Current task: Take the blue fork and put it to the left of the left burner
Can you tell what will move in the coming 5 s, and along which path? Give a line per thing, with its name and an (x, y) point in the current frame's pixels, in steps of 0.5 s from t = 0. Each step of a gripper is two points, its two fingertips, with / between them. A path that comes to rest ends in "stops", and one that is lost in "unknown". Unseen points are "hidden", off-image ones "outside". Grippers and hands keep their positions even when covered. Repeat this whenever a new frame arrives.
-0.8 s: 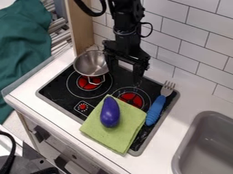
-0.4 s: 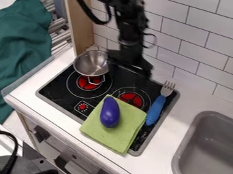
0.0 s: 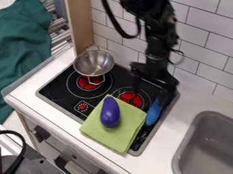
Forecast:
blue-handled fork: (158, 105) (158, 105) (157, 104) (163, 97) (127, 84) (82, 73) (41, 70) (32, 72) (34, 76) (42, 80) (49, 82)
black robot gripper: (135, 91)/(162, 105) (144, 100)/(170, 112) (151, 101)/(166, 108) (159, 93)/(169, 98) (124, 80)/(135, 85) (79, 69)/(91, 74) (39, 68)/(48, 73) (30, 70)/(38, 75) (31, 73)/(39, 78) (40, 77)/(49, 83) (45, 77)/(58, 85)

